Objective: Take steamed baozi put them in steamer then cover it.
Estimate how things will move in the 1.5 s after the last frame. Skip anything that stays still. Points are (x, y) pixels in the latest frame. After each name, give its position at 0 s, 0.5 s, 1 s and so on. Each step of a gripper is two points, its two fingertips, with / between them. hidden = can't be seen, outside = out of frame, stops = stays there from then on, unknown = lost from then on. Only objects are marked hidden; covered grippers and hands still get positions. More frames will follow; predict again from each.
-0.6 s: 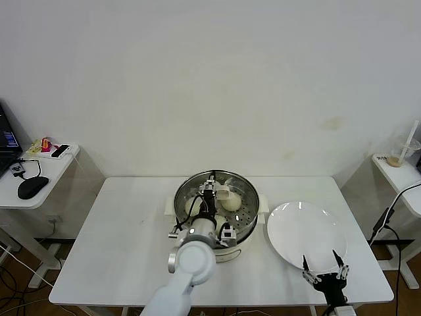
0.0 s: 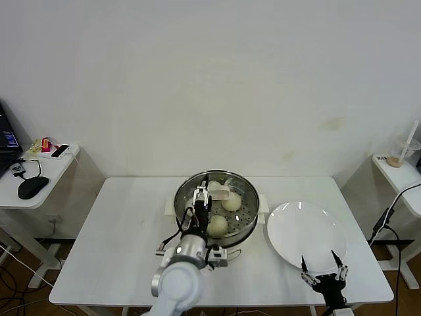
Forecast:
robot's left gripper: (207, 175)/(211, 196) (205, 192)/(210, 213) (168, 195)/(187, 213) (123, 229)/(156, 234)

